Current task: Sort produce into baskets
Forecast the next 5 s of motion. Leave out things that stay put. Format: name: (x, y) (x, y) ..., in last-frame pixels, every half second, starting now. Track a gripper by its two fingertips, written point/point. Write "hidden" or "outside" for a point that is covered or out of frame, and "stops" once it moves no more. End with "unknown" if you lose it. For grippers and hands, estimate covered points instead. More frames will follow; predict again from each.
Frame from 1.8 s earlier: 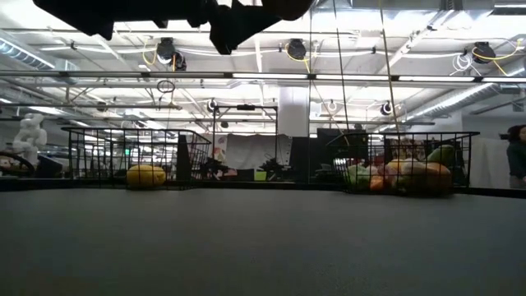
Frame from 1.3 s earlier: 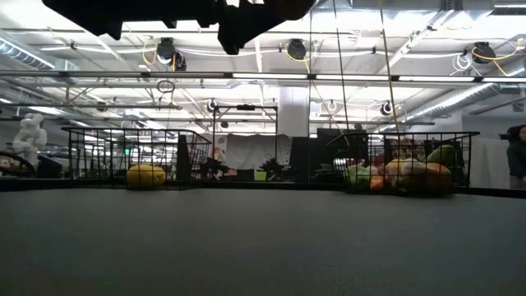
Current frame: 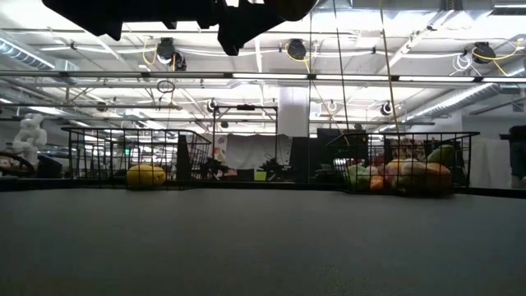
red-orange peach: (291, 0) (288, 6) (286, 12) (238, 24) (188, 47) (180, 92) (187, 135) (155, 170) (149, 171) stops
yellow lemon: hidden hidden hidden hidden hidden hidden hidden (124, 175) (110, 175) stops
left gripper: (292, 15)/(289, 0) (291, 22)/(291, 0) (290, 28)/(292, 0) (242, 37)/(247, 12) (189, 57)/(198, 38) (177, 103)/(190, 88) (177, 138)/(201, 132) (175, 123)/(198, 119) (195, 72)/(209, 54) (204, 62)/(211, 38) (204, 62)/(211, 38)
right gripper: outside outside outside outside (348, 39)/(346, 24) (345, 29)/(341, 14) (344, 27)/(340, 12) (345, 31)/(342, 16) (356, 33)/(352, 19) (391, 24)/(387, 18) outside

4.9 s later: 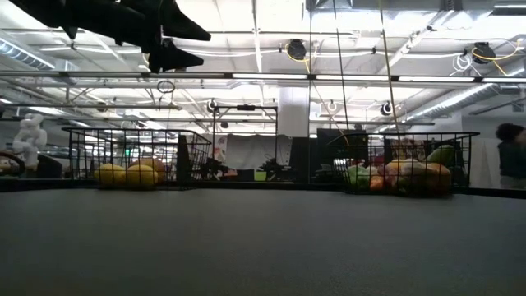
dark red apple: hidden hidden hidden hidden hidden hidden hidden hidden (365, 16) (318, 20) (260, 25)
left gripper: (204, 62)/(211, 38) (204, 62)/(211, 37) (205, 61)/(211, 35) (206, 60)/(211, 34) (206, 59)/(210, 33) (206, 59)/(210, 33) (206, 59)/(210, 33) (208, 40)/(211, 22) (212, 8)/(213, 4) (225, 18)/(221, 4) (239, 39)/(231, 10)
right gripper: outside outside outside outside outside outside outside outside (349, 35)/(345, 12) (305, 32)/(307, 11) (251, 29)/(259, 8)

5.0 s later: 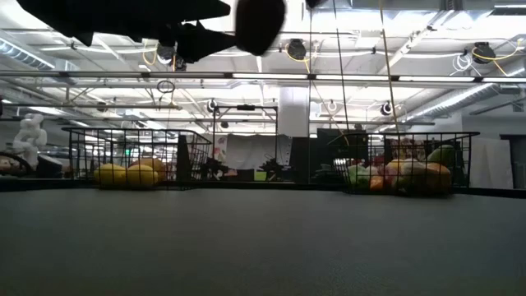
dark red apple: (260, 25) (257, 27) (252, 31) (241, 38) (231, 46) (209, 63) (170, 96) (178, 118) (177, 163) (176, 173) (176, 173)
left gripper: (239, 39)/(231, 10) (248, 40)/(242, 8) (254, 43)/(250, 9) (244, 50)/(245, 21) (234, 58)/(241, 32) (212, 75)/(223, 54) (171, 107)/(185, 90) (174, 127)/(192, 115) (176, 120)/(199, 108) (184, 86)/(200, 65) (187, 77)/(199, 53)
right gripper: (251, 29)/(259, 8) (251, 31)/(257, 11) (251, 33)/(255, 12) outside outside outside (321, 40)/(316, 27) (318, 35)/(312, 20) (341, 55)/(335, 42) (463, 92)/(438, 52) (504, 102)/(481, 65)

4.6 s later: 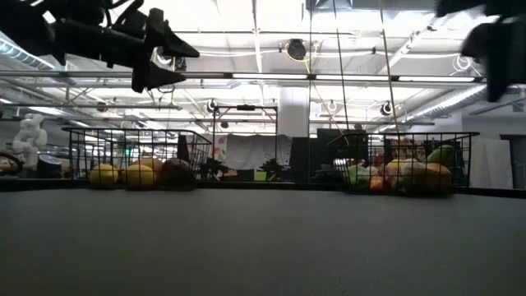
yellow-orange citrus fruit: hidden hidden hidden (441, 99) (307, 27) (258, 38) (243, 67) stops
left gripper: (187, 78)/(200, 55) (187, 76)/(199, 52) (187, 74)/(199, 50) (195, 55)/(196, 27) (199, 24)/(192, 4) (209, 42)/(212, 21) (222, 66)/(236, 43) (233, 73)/(245, 53) (239, 76)/(250, 59) stops
right gripper: (491, 100)/(462, 53) (507, 103)/(486, 68) (523, 105)/(510, 84) (464, 107)/(445, 83) (303, 29)/(297, 16) (256, 39)/(252, 25) (244, 69)/(240, 51) (246, 70)/(242, 53) (247, 72)/(243, 54) stops

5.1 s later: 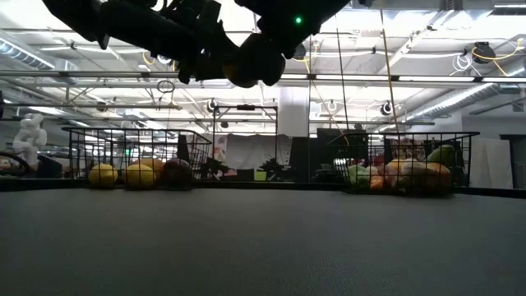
yellow-orange citrus fruit: (242, 69) (215, 83) (188, 97) (175, 135) (167, 170) hidden hidden hidden hidden hidden hidden
left gripper: (239, 76)/(249, 61) (213, 90)/(224, 78) (187, 105)/(199, 94) (182, 118)/(196, 114) (180, 125)/(196, 126) (149, 108)/(161, 103) (69, 86)/(77, 57) (27, 75)/(37, 8) (0, 72)/(15, 4) outside outside
right gripper: (251, 72)/(242, 49) (280, 67)/(273, 53) (308, 62)/(304, 56) (313, 60)/(310, 56) (313, 60)/(310, 56) (312, 61)/(310, 57) (310, 58)/(306, 54) stops

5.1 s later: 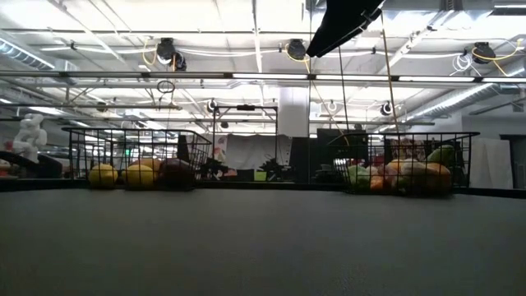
green lime: hidden (78, 104) (101, 111) (123, 117) (145, 123) hidden hidden hidden hidden hidden hidden
left gripper: outside (72, 118)/(95, 84) (95, 122)/(115, 98) (117, 127)/(135, 113) (139, 132)/(155, 127) (166, 105)/(177, 97) (193, 78)/(200, 67) (201, 57)/(203, 53) (174, 89)/(177, 85) (155, 110)/(158, 106) (152, 104)/(155, 99)
right gripper: (310, 58)/(306, 53) (312, 59)/(309, 55) (318, 61)/(314, 56) (324, 62)/(319, 57) (330, 63)/(325, 58) (316, 77)/(310, 73) (301, 91)/(296, 87) (339, 72)/(335, 67) (379, 98)/(376, 93) (393, 115)/(390, 110) (400, 111)/(398, 105)

